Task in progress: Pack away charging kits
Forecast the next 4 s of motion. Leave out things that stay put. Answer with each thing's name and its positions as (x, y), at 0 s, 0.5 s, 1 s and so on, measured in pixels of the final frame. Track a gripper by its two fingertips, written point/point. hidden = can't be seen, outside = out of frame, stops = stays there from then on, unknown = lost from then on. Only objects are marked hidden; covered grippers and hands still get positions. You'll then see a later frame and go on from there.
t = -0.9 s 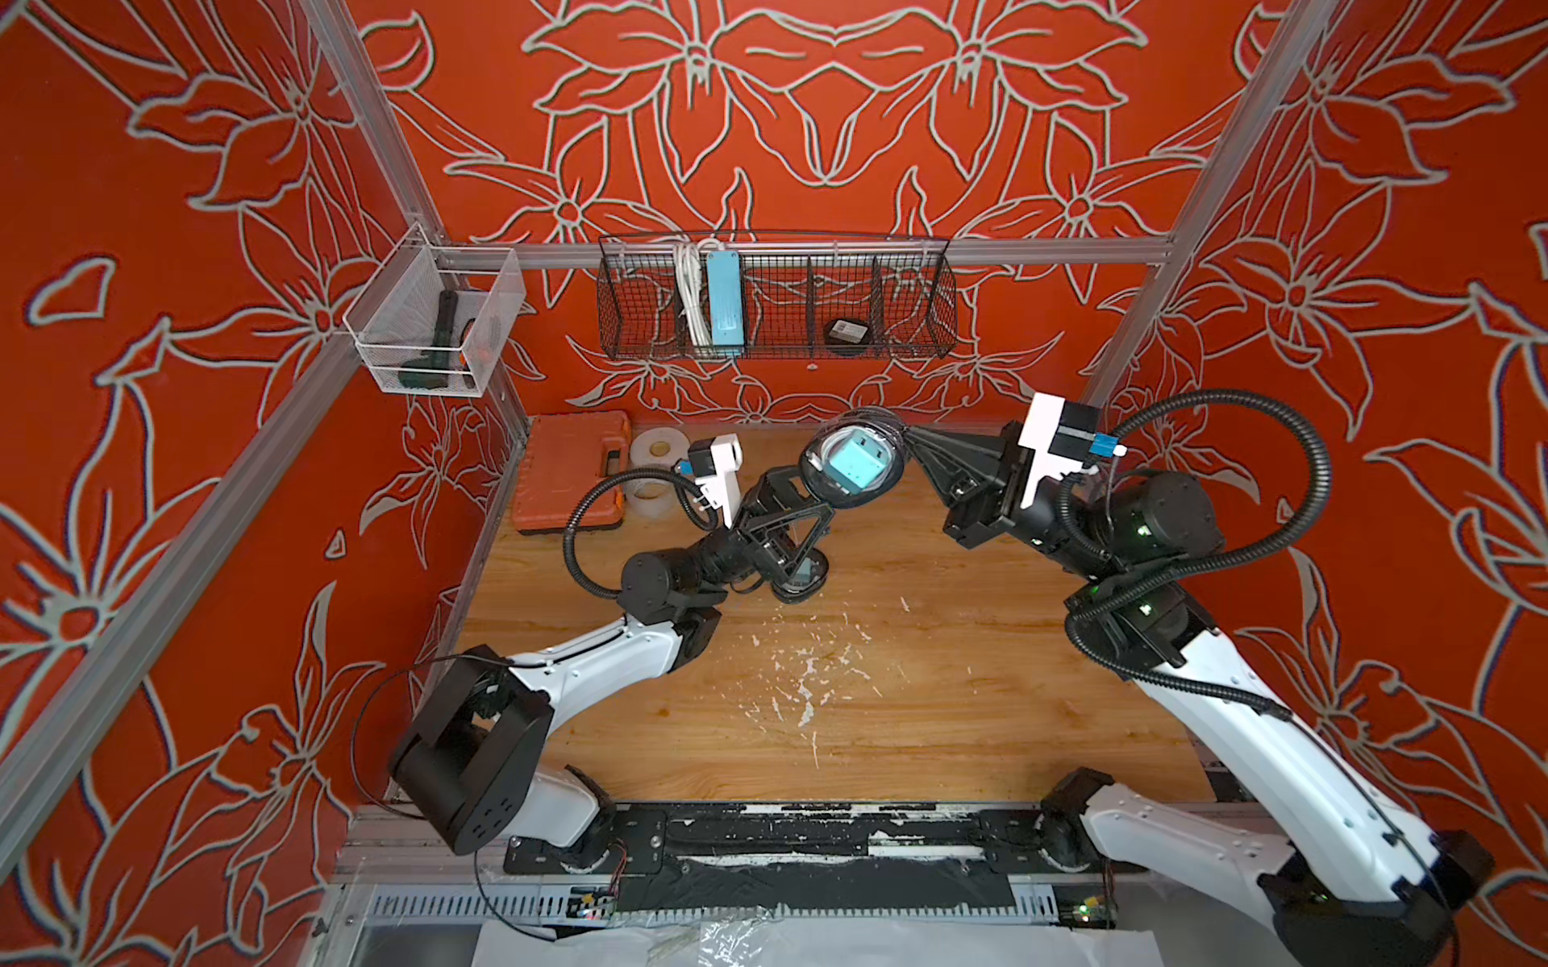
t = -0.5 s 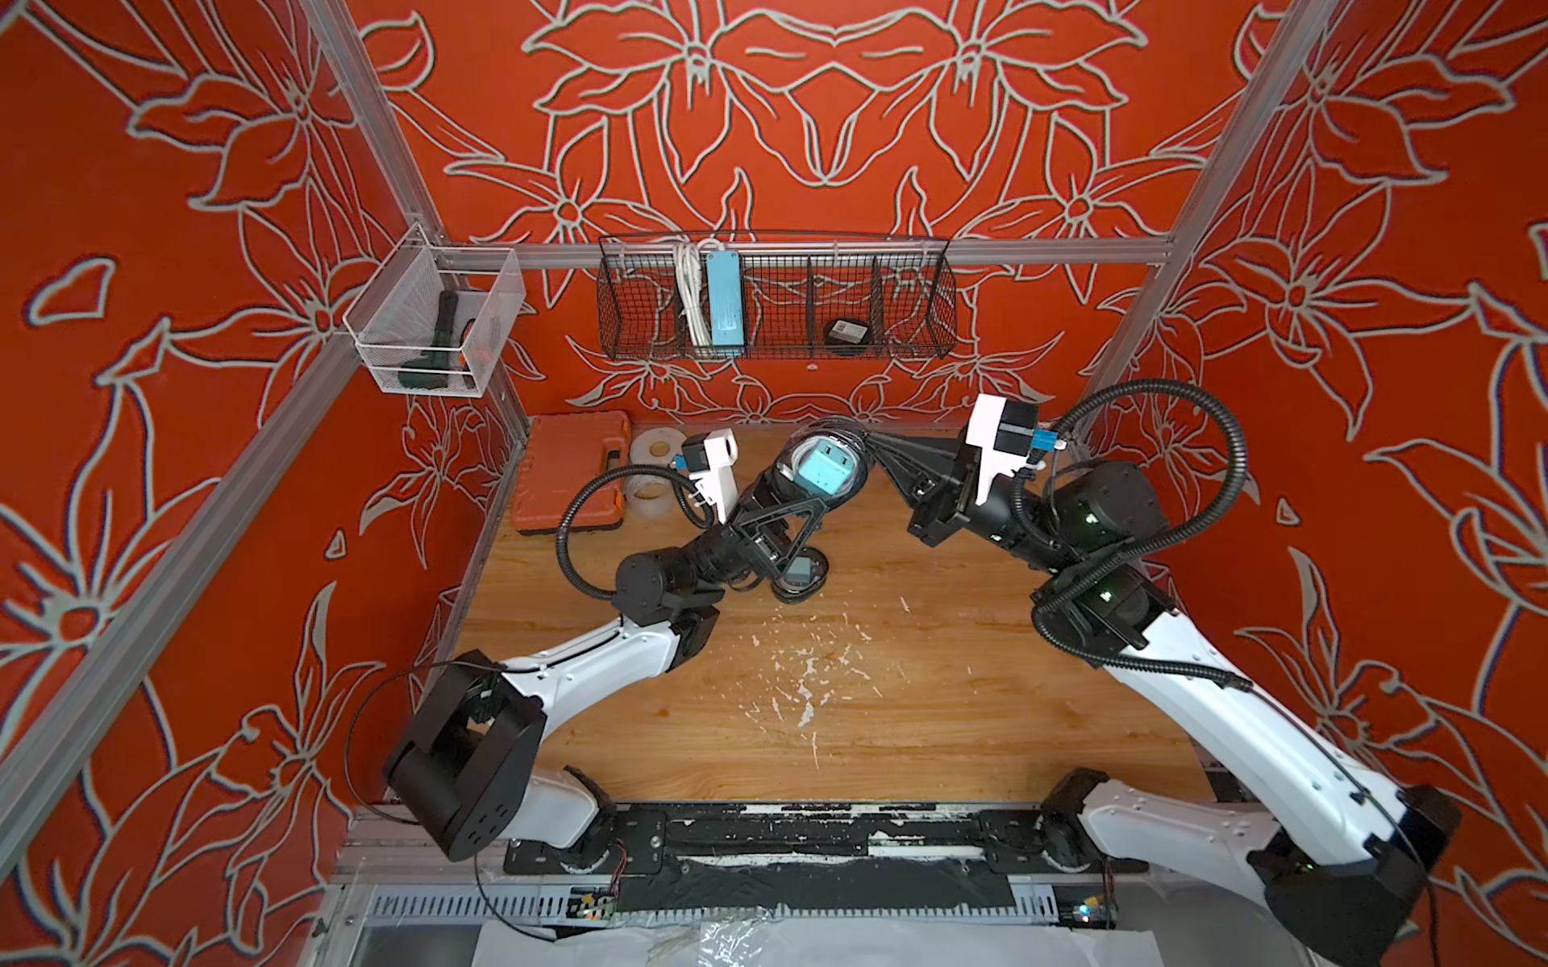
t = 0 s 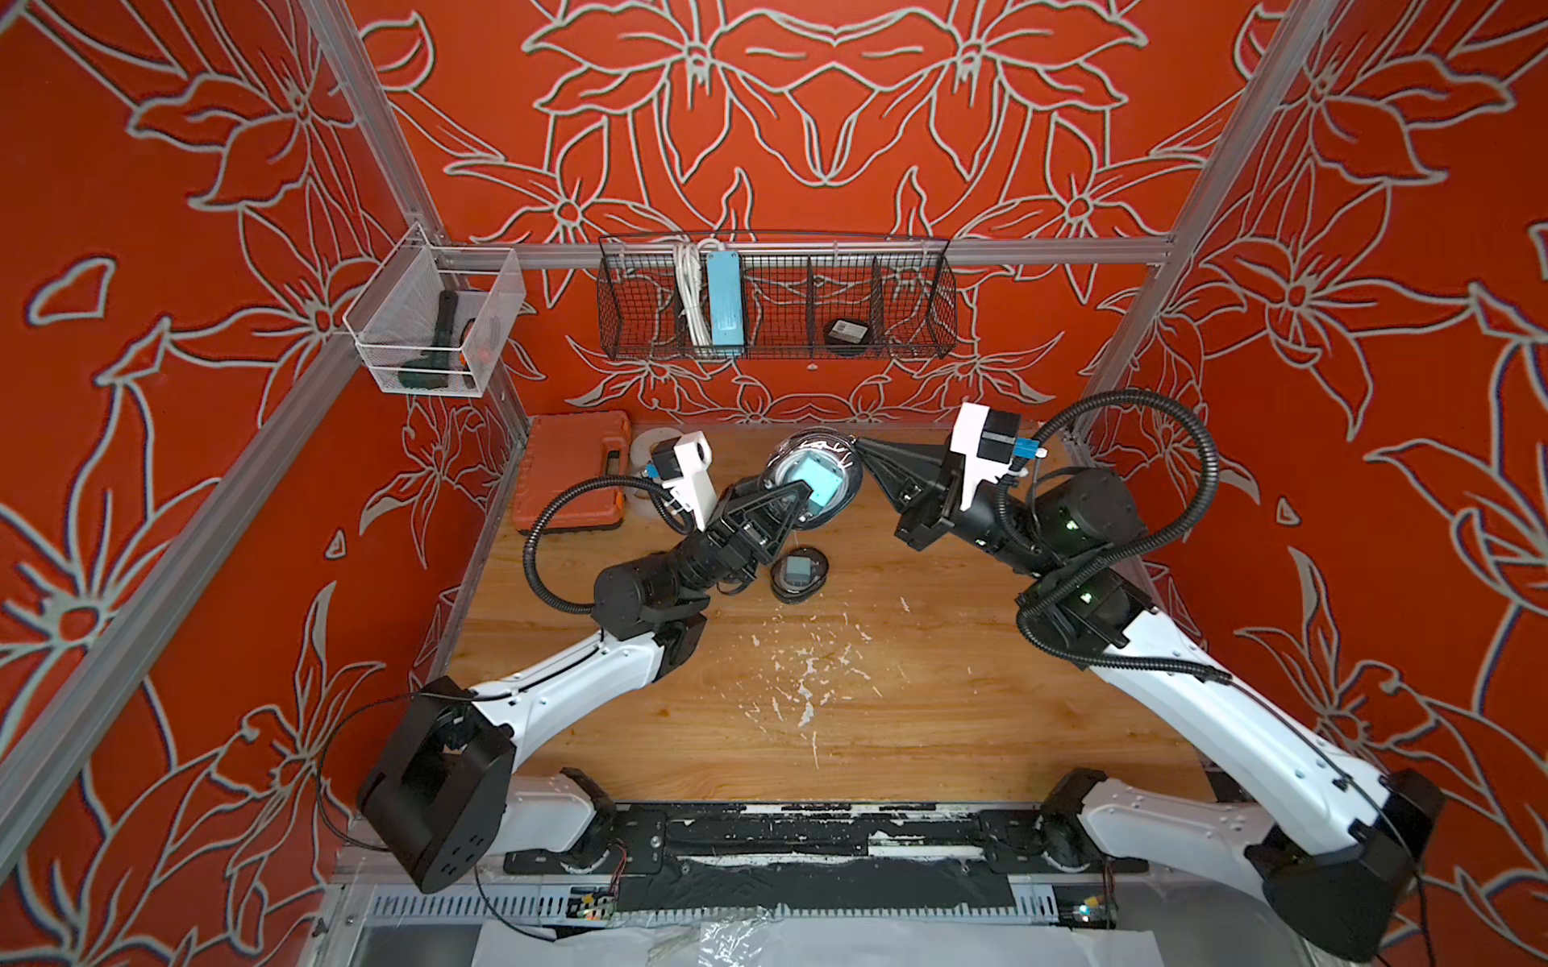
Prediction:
round black pouch with teal charger: (815, 479) (822, 479) (826, 499) (822, 546) (807, 642) (842, 665) stops
left gripper: (789, 481)/(808, 491) (810, 479)/(825, 486) (820, 500)/(836, 508) (819, 544)/(833, 551) (805, 633)/(817, 641) (839, 655)/(844, 665) (776, 616)/(791, 621) (689, 584)/(705, 588) (590, 568)/(597, 575)
right gripper: (856, 440)/(856, 447) (868, 445)/(868, 452) (867, 460)/(869, 466) (875, 482)/(879, 490) (910, 528)/(916, 544) (984, 563)/(997, 571) stops

